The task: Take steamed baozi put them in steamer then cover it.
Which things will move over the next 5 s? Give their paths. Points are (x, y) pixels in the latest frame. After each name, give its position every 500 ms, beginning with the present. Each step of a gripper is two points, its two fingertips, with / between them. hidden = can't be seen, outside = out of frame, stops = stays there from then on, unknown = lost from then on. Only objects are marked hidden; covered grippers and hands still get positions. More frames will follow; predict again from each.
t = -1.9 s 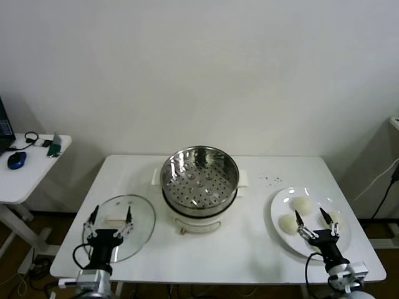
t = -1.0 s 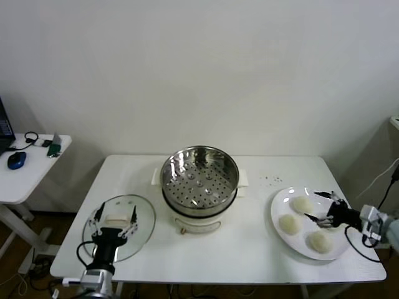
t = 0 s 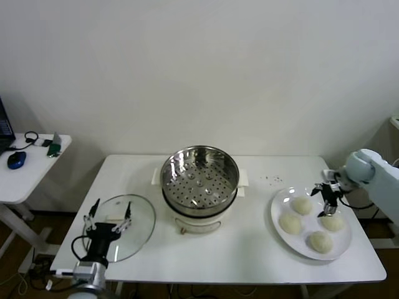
white baozi: (302, 205) (302, 205) (302, 205) (302, 200) (286, 187) (249, 163) (218, 145) (211, 154) (205, 164) (201, 169) (201, 169)
robot's right gripper: (311, 197)/(318, 218) (305, 197)/(312, 216) (303, 199)/(309, 217) (301, 199)/(307, 214) (286, 172)/(294, 188) (245, 138)/(257, 152) (202, 146)/(219, 154) (191, 163)/(209, 166) (191, 167)/(212, 170) (196, 155)/(218, 159) (228, 141)/(244, 158)

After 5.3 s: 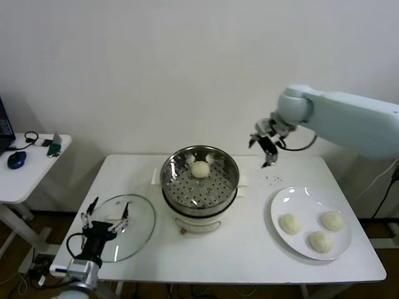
white baozi: (290, 224) (290, 224) (290, 224) (290, 223) (277, 213) (247, 193) (216, 172) (193, 166) (181, 183) (182, 185) (183, 186)
robot's right gripper: (261, 156)/(272, 177) (288, 200)/(295, 222) (290, 214)/(297, 236) (289, 216)/(295, 235) (289, 208)/(293, 226) (272, 164)/(276, 181) (221, 147)/(224, 164) (190, 164)/(193, 180) (183, 177)/(186, 194) (184, 175)/(188, 195) (208, 161)/(214, 181)

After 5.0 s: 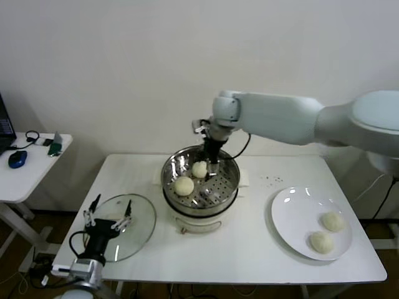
white baozi: (321, 242) (321, 242) (321, 242) (321, 242) (321, 242) (321, 241) (304, 214) (268, 177) (235, 173) (210, 192) (205, 198)
robot's right gripper: (205, 162)/(211, 182) (263, 177)/(273, 199) (303, 214)/(312, 238) (320, 229)/(330, 253) (318, 231)/(328, 255) (318, 233)/(327, 254) (303, 212)/(314, 230) (261, 164)/(279, 178) (217, 172)/(239, 177) (199, 195)/(221, 195) (196, 199)/(220, 198)

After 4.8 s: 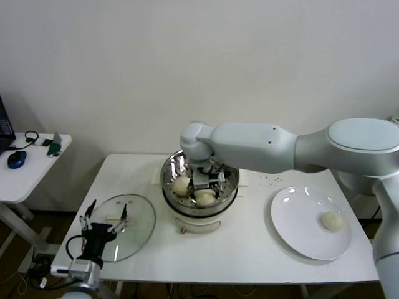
white baozi: (332, 221) (332, 221) (332, 221) (332, 221) (332, 221) (332, 221) (332, 221) (330, 217) (317, 193) (273, 155) (231, 151)
robot's left gripper: (95, 202)/(124, 206) (95, 203)/(124, 207) (98, 202)/(127, 206) (99, 203)/(128, 207) (99, 205)/(128, 209) (98, 206)/(127, 210) (97, 207)/(127, 210) (97, 207)/(126, 210) (103, 206)/(132, 209) (110, 203)/(139, 208) (105, 199)/(135, 204)
robot's right gripper: (196, 201)/(219, 200) (198, 190)/(223, 189) (237, 160)/(258, 174) (300, 177)/(312, 199) (332, 206)/(341, 229) (337, 210)/(345, 233) (331, 212)/(339, 233) (329, 213)/(335, 232) (317, 190)/(322, 207) (273, 143)/(276, 160) (229, 143)/(232, 160)

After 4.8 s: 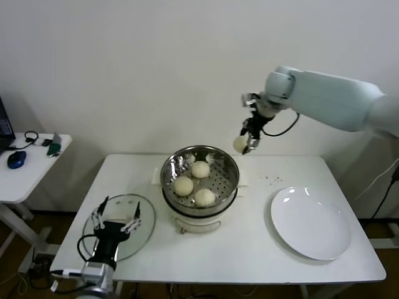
white baozi: (241, 144) (216, 161) (217, 173) (217, 181) stops
robot's left gripper: (108, 199)/(138, 204) (103, 198)/(134, 203) (102, 199)/(131, 204) (101, 200)/(130, 205) (100, 198)/(129, 203) (103, 195)/(132, 201) (112, 193)/(140, 201) (111, 197)/(136, 209) (115, 206)/(124, 224) (113, 207)/(116, 224) (113, 202)/(117, 218)
robot's right gripper: (243, 139)/(245, 156) (218, 156)/(222, 172) (217, 173)/(221, 190) (217, 172)/(222, 191) (219, 152)/(223, 172) (236, 130)/(229, 151) (264, 132)/(249, 149) (286, 143)/(265, 153) (317, 173)/(293, 176) (327, 188)/(303, 188) (327, 191)/(302, 191)

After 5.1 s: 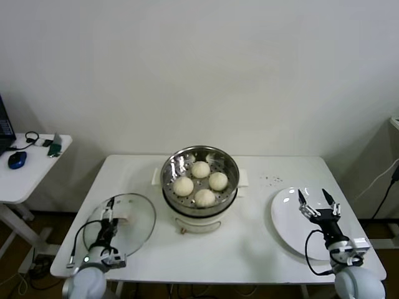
round glass lid: (119, 227) (121, 224) (119, 223) (111, 216) (102, 200) (125, 182) (167, 172) (197, 173) (204, 176) (201, 176) (200, 178)
robot's left gripper: (113, 200)/(117, 216) (116, 199)/(120, 212) (119, 201)/(120, 204) (114, 197)/(115, 199) (97, 182)/(98, 184) (116, 160)/(117, 162) (163, 149)/(163, 150) (197, 150)/(197, 152) (202, 153)/(202, 154) (200, 154)/(200, 155) (199, 156)/(199, 157)
robot's right gripper: (326, 191)/(301, 191) (319, 193)/(295, 193) (314, 195)/(290, 195) (314, 195)/(290, 195) (313, 192)/(289, 193) (310, 188)/(286, 190) (313, 189)/(290, 191) (318, 191)/(294, 193) stops

